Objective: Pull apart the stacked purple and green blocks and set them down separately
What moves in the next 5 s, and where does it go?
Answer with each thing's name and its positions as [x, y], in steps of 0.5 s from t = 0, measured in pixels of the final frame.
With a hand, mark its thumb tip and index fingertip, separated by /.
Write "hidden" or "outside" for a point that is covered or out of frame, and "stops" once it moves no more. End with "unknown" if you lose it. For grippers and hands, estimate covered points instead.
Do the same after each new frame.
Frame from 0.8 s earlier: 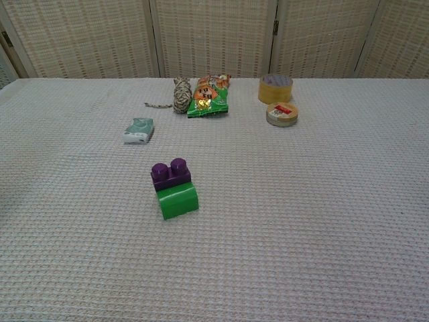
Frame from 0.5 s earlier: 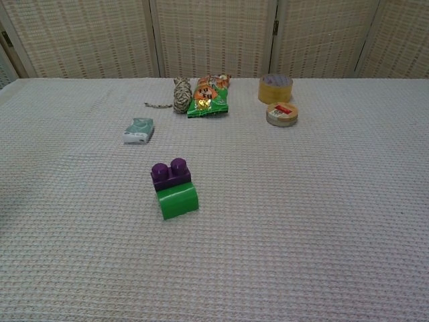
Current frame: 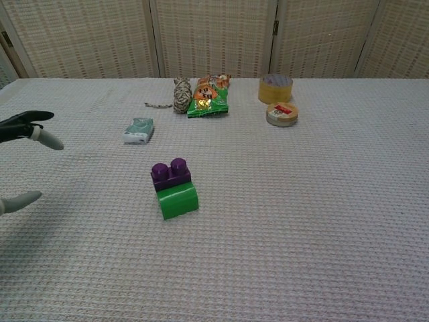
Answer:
purple block: [171, 175] [171, 175] [171, 175] [171, 175] [172, 172] [159, 158] [156, 132] [158, 91] [163, 67] [171, 61] [175, 61]
green block: [176, 197] [176, 197] [176, 197] [176, 197] [177, 195] [163, 180] [160, 156] [164, 117] [170, 94] [178, 89] [183, 89]
left robot hand: [41, 194]/[62, 148] [152, 188]/[166, 150] [161, 187]/[171, 154] [168, 186]/[175, 160] [170, 183]/[171, 163] [158, 166]/[158, 148] [156, 139]/[156, 123] [156, 97]/[155, 80] [161, 72]/[157, 54] [168, 66]/[164, 48] [172, 67]/[167, 49]
right robot hand: outside outside outside outside outside outside [428, 142]/[398, 60] [383, 134]/[355, 59] [316, 121]/[298, 65] [264, 116]/[253, 78] [236, 121]/[223, 90]

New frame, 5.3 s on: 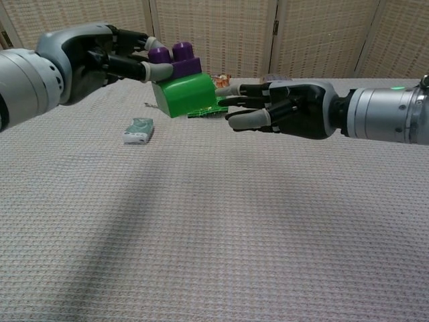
purple block: [175, 63] [191, 71] [196, 73] [193, 71] [186, 58] [162, 56] [146, 103] [155, 154] [169, 172] [166, 193] [166, 193]
green block: [184, 91] [200, 99] [203, 102] [202, 103] [206, 103] [231, 112] [292, 127] [361, 155] [358, 169] [336, 170] [339, 176]
left robot hand: [172, 68]/[168, 52] [188, 78]/[184, 60] [193, 78]/[190, 62] [189, 75]/[187, 60] [181, 61]/[180, 49] [158, 59]/[157, 47] [142, 107]/[142, 94] [152, 160]/[153, 146] [168, 173]/[170, 149] [174, 176]/[170, 111] outside
right robot hand: [229, 121]/[215, 93] [217, 115]/[204, 87] [201, 120]/[195, 93] [197, 114]/[193, 90] [201, 116]/[198, 93] [230, 128]/[225, 98] [293, 148]/[282, 108] [362, 178]/[342, 135] [368, 190]/[345, 146] [375, 180]/[339, 127] outside

